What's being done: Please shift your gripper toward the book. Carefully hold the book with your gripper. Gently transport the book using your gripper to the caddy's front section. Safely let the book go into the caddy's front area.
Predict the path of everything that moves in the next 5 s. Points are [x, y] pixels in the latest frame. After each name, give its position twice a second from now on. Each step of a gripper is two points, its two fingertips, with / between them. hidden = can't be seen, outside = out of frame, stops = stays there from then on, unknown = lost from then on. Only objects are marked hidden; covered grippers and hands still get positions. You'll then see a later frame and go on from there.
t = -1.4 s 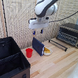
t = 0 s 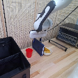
dark blue book: [38, 47] [38, 47] [38, 47] [38, 46] [38, 39] [39, 32] [40, 27] [38, 28] [34, 29] [28, 32] [21, 37]
gripper: [41, 41]/[35, 42] [40, 43]/[34, 44] [38, 44]/[35, 44] [37, 43]/[36, 43] [37, 37]/[36, 37] [39, 29]/[38, 30] [41, 25]/[39, 25] [40, 24]/[39, 24] [38, 25]/[36, 25] [33, 28]/[31, 28] [28, 32]/[26, 32]

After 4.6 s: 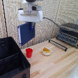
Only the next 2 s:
dark blue book: [26, 33] [20, 38] [16, 45] [12, 52] [9, 57]
gripper: [32, 29]/[30, 29] [27, 33]/[25, 33] [22, 38]/[20, 38] [18, 46]/[16, 45] [16, 50]/[15, 49]

